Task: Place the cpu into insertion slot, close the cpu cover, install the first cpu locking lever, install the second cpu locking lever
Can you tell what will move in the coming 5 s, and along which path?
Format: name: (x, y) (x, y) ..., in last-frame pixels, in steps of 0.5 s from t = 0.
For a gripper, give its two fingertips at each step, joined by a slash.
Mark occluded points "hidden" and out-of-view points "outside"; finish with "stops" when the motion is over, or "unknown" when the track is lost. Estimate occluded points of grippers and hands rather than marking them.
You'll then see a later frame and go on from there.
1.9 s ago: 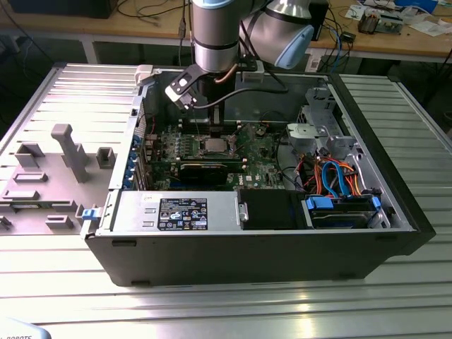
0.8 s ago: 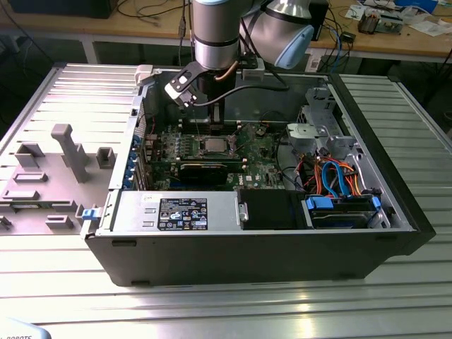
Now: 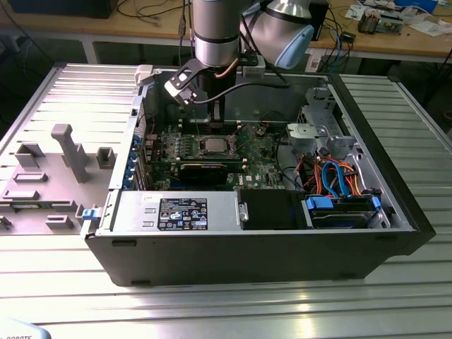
gripper: (215, 133)/(215, 132) (216, 130)/(216, 129) (216, 126)/(216, 126) (216, 124)/(216, 124) (216, 122)/(216, 122) (216, 119)/(216, 119) (217, 116)/(217, 116) (217, 115)/(217, 115) (217, 115)/(217, 115) (220, 115)/(220, 115) (221, 115)/(221, 115)

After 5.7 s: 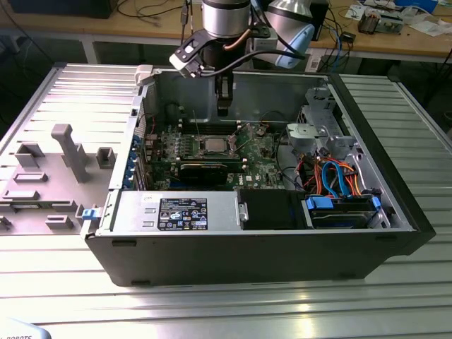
gripper: (222, 115)/(222, 115) (223, 115)/(223, 115) (224, 115)/(224, 115) (224, 115)/(224, 115) (224, 115)/(224, 115) (225, 115)/(225, 115) (226, 115)/(226, 115) (227, 116)/(227, 115) (231, 116)/(231, 116) (232, 116)/(232, 116) (236, 122)/(236, 122)

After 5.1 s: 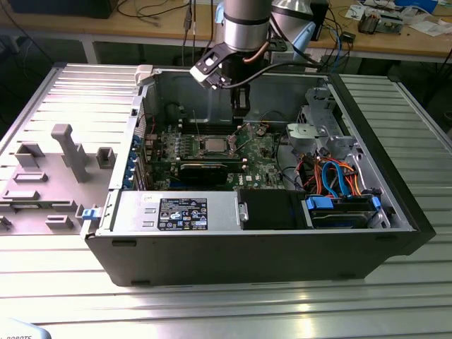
gripper: (237, 124)/(236, 124) (239, 124)/(239, 124) (240, 125)/(240, 124) (241, 125)/(241, 124) (242, 125)/(242, 124) (243, 125)/(243, 125) (244, 125)/(244, 125) (248, 125)/(248, 125) (250, 126)/(250, 125) (254, 126)/(254, 126) (256, 126)/(256, 126)

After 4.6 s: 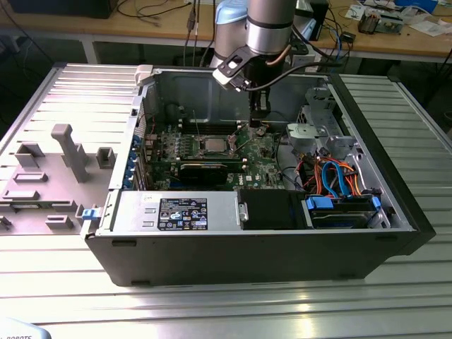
gripper: (254, 126)/(254, 126) (256, 126)/(256, 126) (258, 127)/(258, 127) (259, 127)/(259, 127) (262, 127)/(262, 127) (263, 128)/(263, 128) (262, 131)/(262, 131) (262, 134)/(262, 133) (260, 134)/(260, 133) stops

